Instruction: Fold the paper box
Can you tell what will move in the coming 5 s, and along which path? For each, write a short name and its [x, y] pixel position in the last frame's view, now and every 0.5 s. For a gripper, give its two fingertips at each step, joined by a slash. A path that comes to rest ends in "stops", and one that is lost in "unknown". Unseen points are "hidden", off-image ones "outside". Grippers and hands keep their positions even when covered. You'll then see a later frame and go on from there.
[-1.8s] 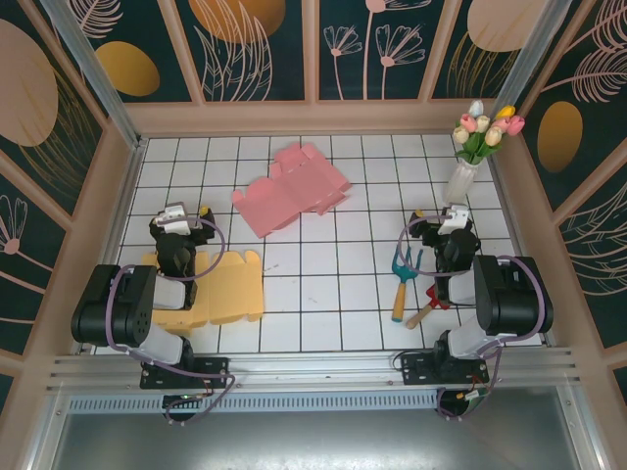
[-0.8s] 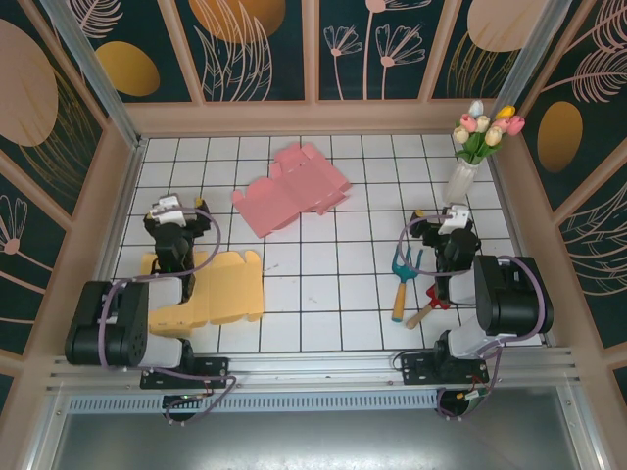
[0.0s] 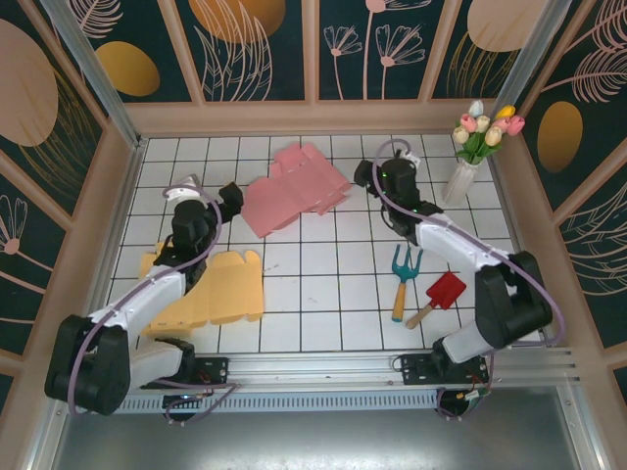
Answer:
pink paper box blank: [292, 190] [292, 190] [292, 190] [292, 190] [296, 193] [305, 197] [315, 201] [324, 205] [318, 217] [317, 234] [327, 247]
robot's left gripper: [200, 197]/[230, 185] [217, 201]/[247, 190] [224, 205]/[253, 195] [226, 206]/[255, 196] [231, 201]/[261, 191] [237, 195]/[267, 186] [232, 198]/[261, 193] [233, 204]/[261, 200] [233, 212]/[262, 209] [242, 220]/[271, 219] [258, 227]/[283, 226]
robot's right gripper: [367, 167]/[395, 181] [347, 190]/[367, 201] [337, 194]/[353, 204] [339, 194]/[349, 201] [351, 192]/[353, 194] [368, 174]/[369, 175] [388, 168]/[389, 168] [372, 178]/[373, 178] [365, 185]/[366, 185] [361, 197]/[362, 197] [369, 206]/[369, 206]

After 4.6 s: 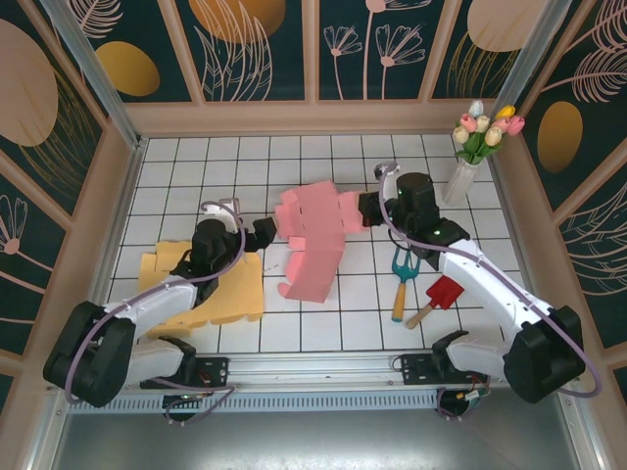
pink paper box blank: [316, 236] [328, 249] [329, 249] [330, 247] [330, 240] [330, 232] [327, 241] [327, 246] [328, 248] [330, 250] [325, 239]
robot's left gripper: [242, 220]/[271, 219] [257, 227]/[283, 226] [263, 229]/[282, 229] [272, 228]/[287, 228] [281, 224]/[281, 224] [275, 221]/[276, 221] [270, 230]/[271, 230] [273, 234]/[273, 234] stops
robot's right gripper: [360, 197]/[361, 196] [369, 206]/[369, 206] [369, 206]/[370, 206] [370, 206]/[370, 205] [368, 203]/[376, 202] [345, 177]/[358, 162] [345, 214]/[344, 194] [339, 207]/[337, 190] [346, 203]/[345, 188] [346, 207]/[345, 196] [346, 202]/[346, 201]

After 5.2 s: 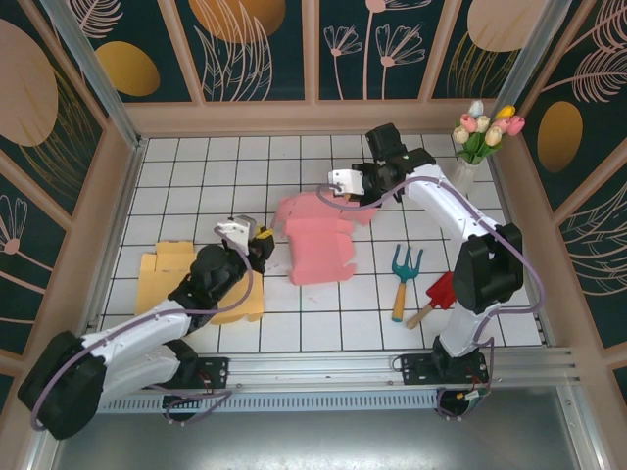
pink paper box blank: [321, 233] [330, 237] [335, 244] [333, 244] [337, 246] [338, 251] [338, 251] [340, 256] [339, 250] stops
robot's left gripper: [266, 228]/[273, 231] [296, 230]/[296, 230] [293, 215]/[293, 215] [294, 206]/[295, 206] [310, 205]/[310, 205] [286, 207]/[287, 207] [314, 241]/[315, 241] [296, 230]/[297, 230] [295, 241]/[295, 242] [310, 234]/[311, 234] [279, 225]/[280, 225]
robot's right gripper: [348, 195]/[348, 194] [356, 201]/[356, 200] [359, 209]/[359, 208] [360, 209]/[360, 208] [360, 209]/[360, 208] [360, 210]/[360, 210] [360, 211]/[360, 210] stops

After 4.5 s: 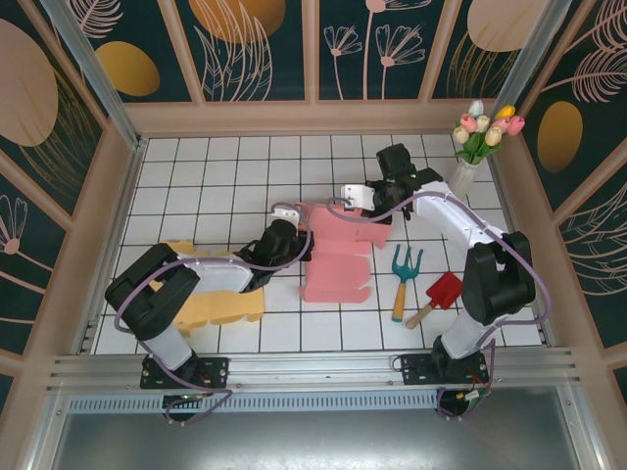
robot's left gripper: [310, 234]/[311, 234] [282, 224]/[282, 224] [264, 247]/[264, 247] [271, 250]/[271, 250] [282, 245]/[283, 245] [293, 241]/[294, 242] [302, 244]/[303, 244] [312, 245]/[313, 245] [302, 242]/[302, 243] [282, 243]/[283, 243] [297, 239]/[297, 240]
robot's right gripper: [362, 210]/[362, 209] [365, 211]/[365, 211] [348, 210]/[348, 209] stops

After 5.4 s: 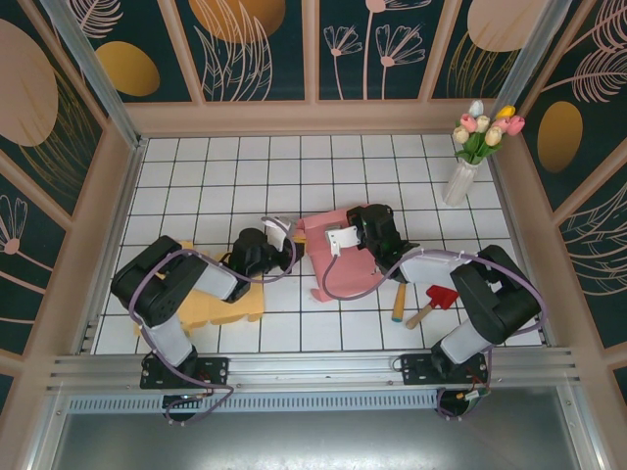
robot's left gripper: [305, 242]/[306, 242] [302, 248]/[302, 248] [284, 237]/[285, 237] [296, 248]/[297, 248] [305, 245]/[305, 245] [302, 250]/[306, 254] [303, 244]/[307, 247] [308, 242]/[310, 244] [317, 242]/[318, 243] stops

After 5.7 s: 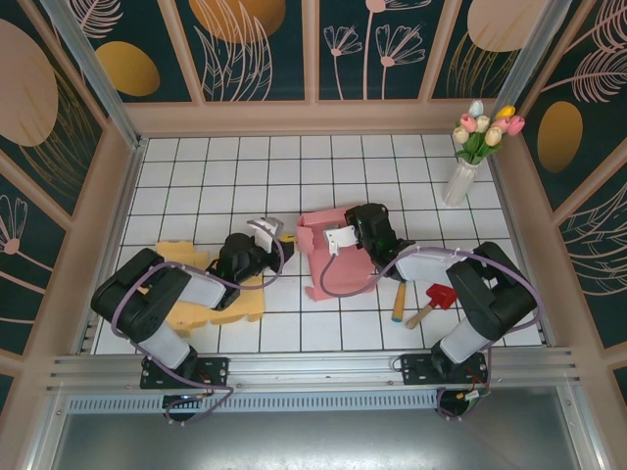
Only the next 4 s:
pink paper box blank: [337, 251] [337, 251] [336, 251] [334, 251] [328, 253] [327, 254] [326, 255] [326, 258] [324, 263]
robot's left gripper: [293, 239]/[296, 240] [305, 240]/[306, 240] [310, 233]/[310, 233] [313, 228]/[314, 228] [313, 223]/[314, 223] [317, 234]/[317, 234] [313, 240]/[313, 240] [304, 237]/[309, 241] [280, 240]/[284, 243]
robot's right gripper: [352, 213]/[351, 212] [351, 213]/[351, 212] [351, 213]/[351, 212] [351, 214]/[351, 213] [352, 217]/[351, 216] [348, 218]/[348, 217] [345, 219]/[345, 218] stops

